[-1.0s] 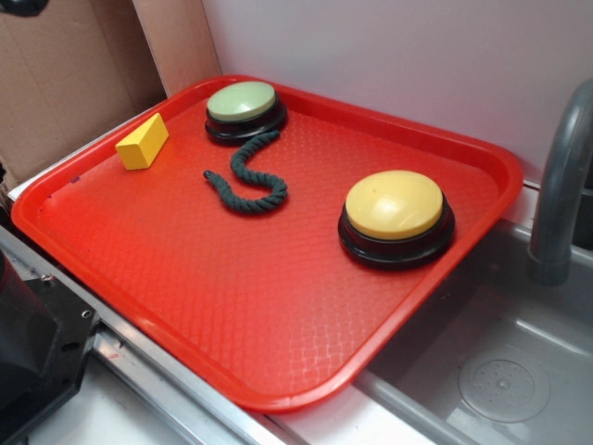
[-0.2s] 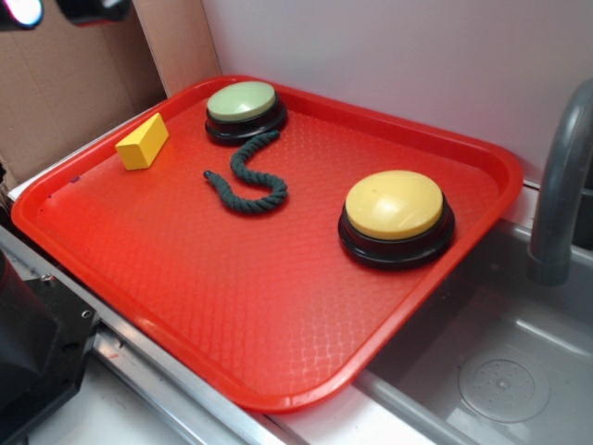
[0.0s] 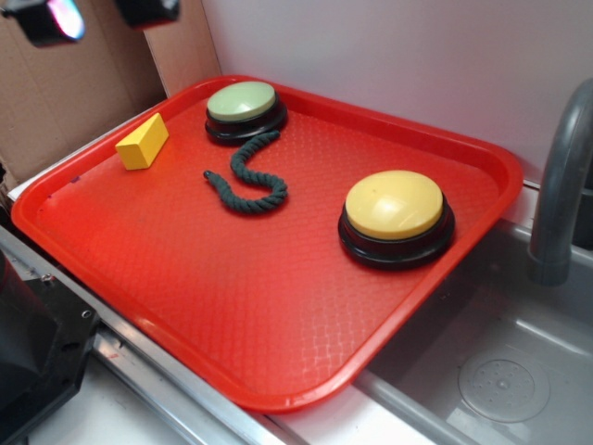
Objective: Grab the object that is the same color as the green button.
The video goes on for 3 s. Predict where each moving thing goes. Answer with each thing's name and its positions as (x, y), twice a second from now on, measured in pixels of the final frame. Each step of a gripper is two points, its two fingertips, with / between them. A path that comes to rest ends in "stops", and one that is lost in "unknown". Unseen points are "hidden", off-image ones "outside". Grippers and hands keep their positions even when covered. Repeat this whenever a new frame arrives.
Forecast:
dark green rope: (249, 177) (249, 177) (249, 177) (247, 180) (245, 183) (236, 181) (202, 161)
robot's right gripper: (77, 48)/(152, 33) (171, 103)/(240, 80) (207, 161)/(270, 143) (222, 176)/(280, 160) (233, 177)/(265, 168) (234, 180)/(253, 176) (210, 127)/(227, 126)

